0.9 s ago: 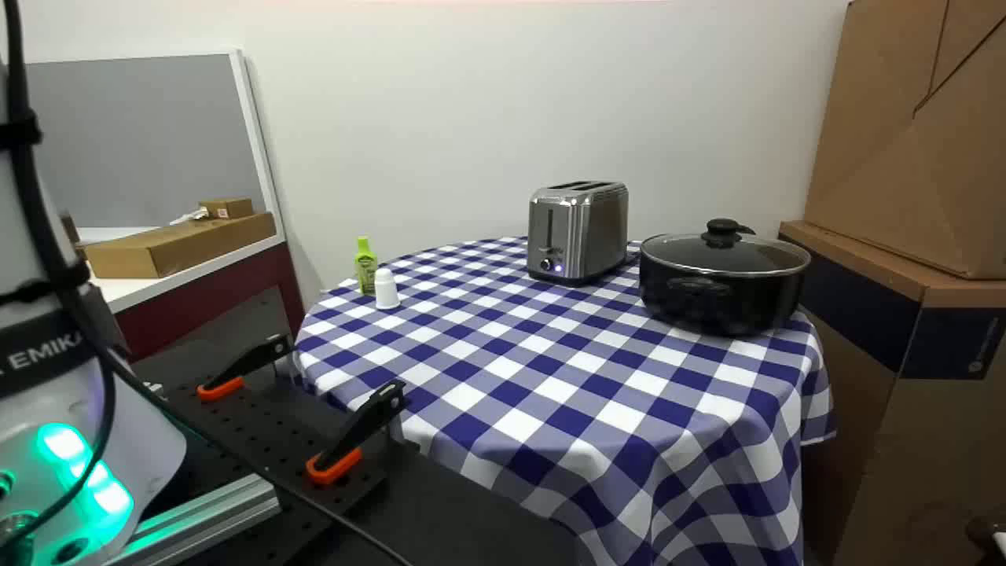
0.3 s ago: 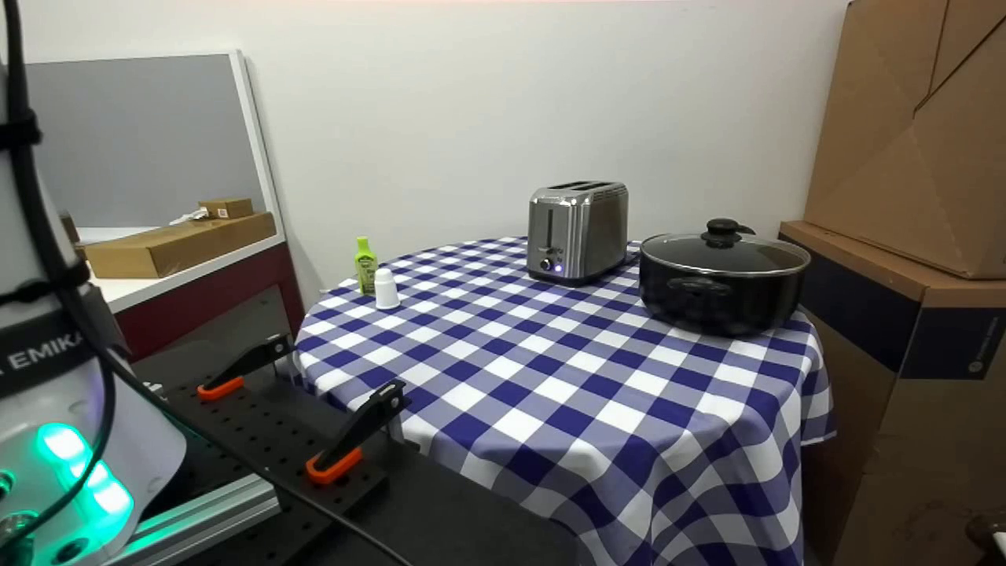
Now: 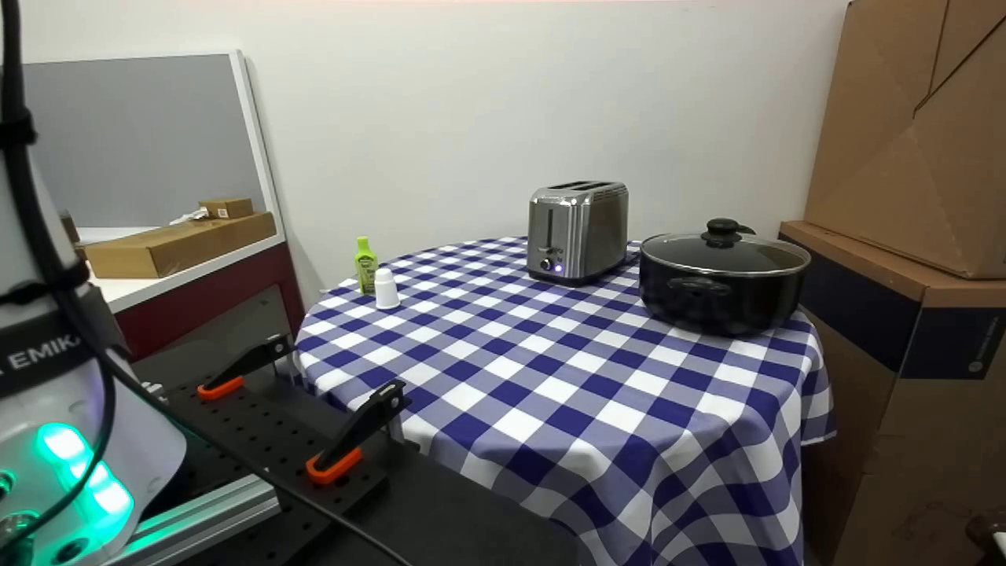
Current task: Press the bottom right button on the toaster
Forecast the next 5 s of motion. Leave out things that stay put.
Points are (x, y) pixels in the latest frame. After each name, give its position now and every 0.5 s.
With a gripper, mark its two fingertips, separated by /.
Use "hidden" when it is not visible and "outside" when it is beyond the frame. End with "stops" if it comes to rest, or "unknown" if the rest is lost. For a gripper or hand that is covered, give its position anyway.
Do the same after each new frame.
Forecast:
gripper: outside (555, 32)/(544, 36) (537, 94)/(537, 94) (546, 157)/(546, 157) (528, 207)/(528, 207) (540, 250)/(540, 250) (547, 265)/(547, 265) (550, 275)/(550, 275) (551, 267)/(550, 267) (557, 284)/(557, 284) (551, 280)/(551, 280)

